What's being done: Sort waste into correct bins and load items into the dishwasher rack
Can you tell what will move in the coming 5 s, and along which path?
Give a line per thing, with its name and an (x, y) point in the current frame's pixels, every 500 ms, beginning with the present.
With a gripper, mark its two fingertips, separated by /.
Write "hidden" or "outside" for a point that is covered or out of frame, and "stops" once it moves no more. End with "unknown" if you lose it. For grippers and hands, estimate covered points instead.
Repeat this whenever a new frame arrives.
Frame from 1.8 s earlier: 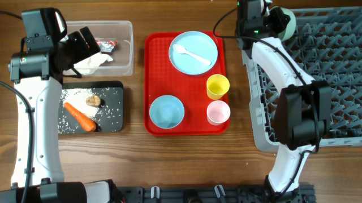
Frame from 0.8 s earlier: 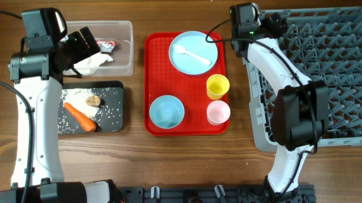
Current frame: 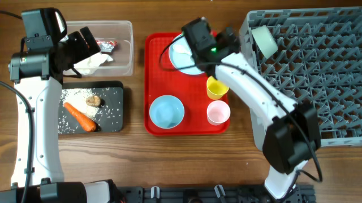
light blue bowl: (167, 112) (167, 112) (168, 112) (170, 109) hidden (301, 64) (298, 60) (294, 64) hidden hidden (272, 82)
robot's right gripper: (207, 57)/(229, 39) (171, 99)/(186, 90) (180, 109)/(186, 107) (186, 91)/(187, 91) (296, 62)/(296, 62) (309, 73)/(309, 73) (308, 61)/(308, 61) (304, 65)/(304, 65) (280, 75)/(292, 71) (264, 83)/(287, 75) (214, 43)/(244, 39)

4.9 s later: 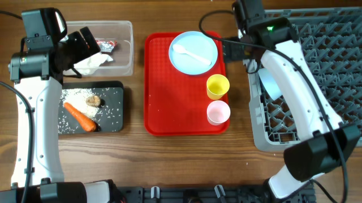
robot's right gripper: (230, 54)/(261, 49) (204, 41)/(228, 37) (182, 34)/(202, 28) (185, 62)/(201, 57) (196, 61)/(211, 58) (190, 43)/(206, 39) (189, 49)/(205, 44) (195, 57)/(206, 54) (203, 62)/(204, 62) (204, 64)/(205, 64) (270, 48)/(271, 48)

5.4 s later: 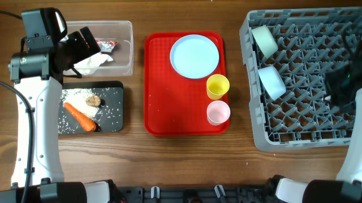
white plastic spoon: (339, 100) (321, 124) (310, 139) stops
light blue plate: (195, 56) (195, 56) (195, 56) (195, 56) (195, 56) (198, 50) (202, 43) (216, 35) (271, 27) (301, 26) (296, 36)
yellow cup: (218, 87) (218, 87) (218, 87) (218, 87) (218, 87) (218, 90) (217, 93) (217, 96) stops
robot's right gripper: (336, 95)/(336, 96) (314, 124)/(314, 125) (298, 98)/(309, 123) (214, 28)/(244, 31) (179, 71)/(198, 64) (183, 75)/(194, 69) (186, 74)/(187, 74) (186, 42)/(187, 42) (320, 1)/(320, 1) (314, 12)/(314, 12) (303, 24)/(303, 24)

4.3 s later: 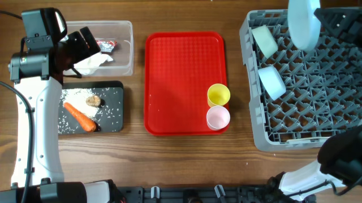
light blue plate: (304, 21) (298, 32) (292, 43) (290, 46) stops
yellow cup: (218, 96) (218, 96) (218, 96) (218, 96) (218, 96) (218, 96) (218, 96) (218, 94) (216, 93) (208, 85) (188, 57)
robot's left gripper: (63, 55)/(93, 41) (63, 55)/(93, 41) (63, 55)/(93, 41) (63, 55)/(93, 41) (63, 55)/(93, 41) (63, 55)/(93, 41) (63, 54)/(93, 40) (153, 42)/(176, 36) (199, 80)/(218, 82) (204, 89)/(204, 89) (177, 57)/(177, 57)
robot's right gripper: (315, 11)/(315, 11) (310, 17)/(310, 17) (301, 24)/(302, 29) (308, 15)/(313, 21) (227, 68)/(246, 66) (221, 89)/(232, 90) (237, 69)/(251, 70) (322, 70)/(352, 84) (303, 66)/(331, 78) (301, 66)/(328, 78) (237, 61)/(252, 59)

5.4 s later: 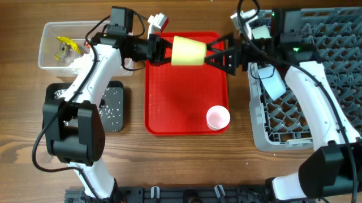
yellow cup: (189, 51) (189, 51) (192, 49) (211, 43) (268, 51) (311, 82) (311, 87) (307, 91) (302, 92) stops
pink cup: (218, 118) (218, 118) (218, 118) (218, 118) (218, 118) (218, 118) (218, 118) (218, 118) (218, 118) (216, 115) (208, 99)
robot's left gripper: (186, 55)/(186, 55) (187, 55)/(187, 55) (188, 57)/(187, 54) (187, 57)/(187, 54) (175, 60)/(188, 55) (167, 62)/(184, 57) (166, 62)/(184, 57) (166, 62)/(184, 57) (165, 75)/(181, 71) (188, 109)/(210, 121) (199, 107)/(202, 108)
robot's right gripper: (205, 60)/(206, 47) (194, 57)/(196, 51) (191, 56)/(194, 50) (216, 41)/(222, 39) (274, 49)/(292, 52) (313, 71)/(331, 81) (313, 77)/(331, 88) (310, 77)/(330, 89) (305, 63)/(330, 77) (307, 58)/(337, 72) (307, 59)/(337, 72)

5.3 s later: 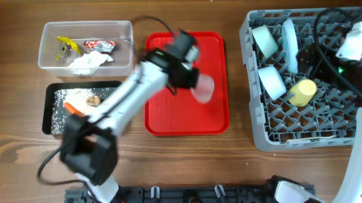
pink cup: (203, 88) (202, 57) (203, 51) (202, 43) (202, 39) (225, 50) (260, 67) (294, 86) (324, 104) (314, 118) (312, 119)
robot's left gripper: (193, 85)/(193, 85) (191, 51)/(191, 51) (189, 42)/(189, 42) (189, 35)/(189, 35) (189, 35)/(189, 35) (170, 49)/(182, 45) (146, 52)/(168, 47) (149, 54)/(172, 50) stops
robot's right gripper: (295, 55)/(324, 65) (228, 52)/(236, 40) (222, 56)/(221, 40) (208, 57)/(207, 45) (208, 53)/(208, 43) (208, 49)/(215, 46) (267, 71)/(285, 78) (326, 88)/(345, 101) (320, 97)/(339, 110) (309, 111)/(326, 123) (308, 110)/(328, 125)

